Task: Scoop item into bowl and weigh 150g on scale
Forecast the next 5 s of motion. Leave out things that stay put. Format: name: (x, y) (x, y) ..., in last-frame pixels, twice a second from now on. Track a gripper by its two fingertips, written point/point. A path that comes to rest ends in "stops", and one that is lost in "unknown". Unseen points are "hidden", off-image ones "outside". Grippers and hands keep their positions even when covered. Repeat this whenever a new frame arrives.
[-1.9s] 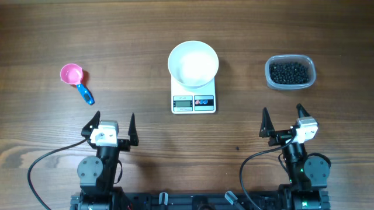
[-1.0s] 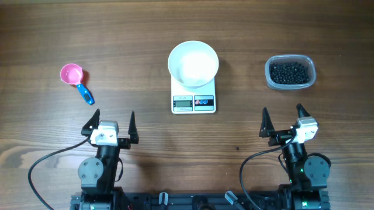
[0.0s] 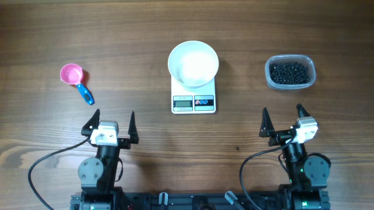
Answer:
robot's left gripper: (100, 110)/(132, 113) (100, 110)/(132, 113) (100, 110)/(132, 113) (100, 110)/(132, 113) (100, 110)/(132, 113) (100, 110)/(132, 112) (100, 110)/(132, 111) (94, 92)/(127, 93) (96, 63)/(129, 62) (70, 69)/(95, 57) (53, 81)/(69, 68)
robot's right gripper: (265, 109)/(297, 105) (265, 109)/(297, 105) (265, 109)/(297, 105) (265, 109)/(297, 105) (265, 109)/(297, 105) (263, 110)/(294, 105) (256, 110)/(286, 103) (252, 97)/(280, 90) (251, 91)/(278, 88) (246, 84)/(270, 86) (245, 87)/(269, 90)

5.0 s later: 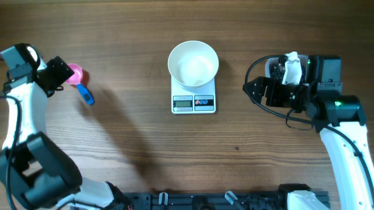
pink scoop with blue handle: (76, 81) (76, 81) (76, 81) (71, 75) (88, 56) (138, 51) (169, 61) (179, 72) stops
robot's left gripper: (53, 81)/(69, 68) (60, 86)/(73, 76) (66, 85)/(72, 80) (68, 82)/(68, 82) (68, 49)/(68, 49) (144, 58)/(144, 57) (164, 75)/(164, 75) (171, 82)/(171, 82) (173, 83)/(173, 83) (172, 83)/(172, 82) (171, 94)/(172, 70)
robot's right gripper: (245, 87)/(269, 90) (245, 87)/(268, 90) (245, 87)/(268, 91) (245, 87)/(268, 91) (241, 76)/(258, 78) (218, 70)/(232, 68) (193, 78)/(205, 74) (183, 83)/(193, 82) (186, 81)/(190, 81) stops

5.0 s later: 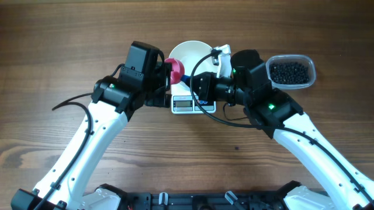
pink scoop with blue handle: (181, 75) (200, 68) (238, 63) (266, 68) stops
robot's left gripper: (171, 94)/(172, 70) (167, 71)/(182, 47) (166, 75)/(177, 70) (193, 100)/(193, 100) (198, 104)/(198, 104) (199, 99)/(199, 99) (199, 99)/(199, 99) stops
robot's right gripper: (188, 80)/(189, 80) (207, 74)/(207, 74) (253, 71)/(253, 71) (271, 76)/(272, 76) stops

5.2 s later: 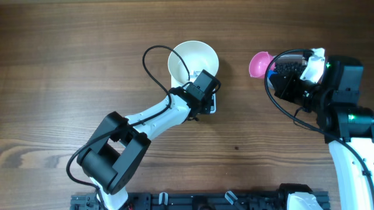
pink scoop with blue handle: (266, 70) (266, 70) (266, 70) (267, 70) (267, 71) (271, 68) (275, 64) (279, 49) (280, 31) (287, 18) (297, 16)
robot's left gripper: (200, 102)/(200, 102) (197, 106)/(197, 106) (196, 85)/(196, 85) (183, 90)/(183, 90) (177, 99)/(177, 99) (162, 78)/(162, 78) (152, 73)/(152, 73) (153, 75)/(153, 75) (150, 68)/(154, 69) (139, 62)/(166, 75) (139, 62)/(166, 75)
robot's right gripper: (272, 77)/(273, 77) (272, 77)/(273, 77) (273, 77)/(273, 77) (273, 77)/(274, 77) (273, 78)/(274, 78) (277, 76)/(277, 76) (281, 72)/(281, 72) (286, 52)/(287, 52) (281, 41)/(282, 41) (293, 27)/(294, 27) (299, 27)/(300, 27)

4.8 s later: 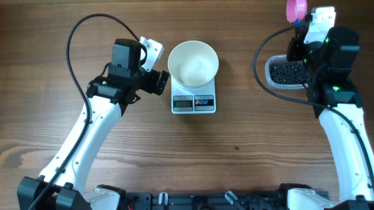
robot's left gripper: (139, 62)/(166, 75) (139, 62)/(166, 75) (139, 59)/(166, 72) (148, 60)/(174, 75) (164, 79)/(185, 95) (169, 83)/(185, 107) (153, 87)/(171, 109) (146, 86)/(166, 106) stops

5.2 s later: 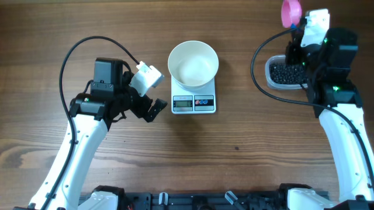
pink scoop with blue handle: (292, 20) (303, 33) (306, 55) (306, 61) hidden hidden (294, 70) (295, 70) (298, 70) (299, 68) (286, 61)
robot's right gripper: (293, 34)/(295, 34) (317, 41)/(318, 41) (308, 60)/(309, 60) (313, 64)/(314, 64) (310, 71)/(311, 71) (302, 74)/(303, 74) (291, 78)/(292, 78) (292, 80)/(293, 80) (304, 78)/(304, 78) (308, 78)/(309, 78) (283, 69)/(283, 69)

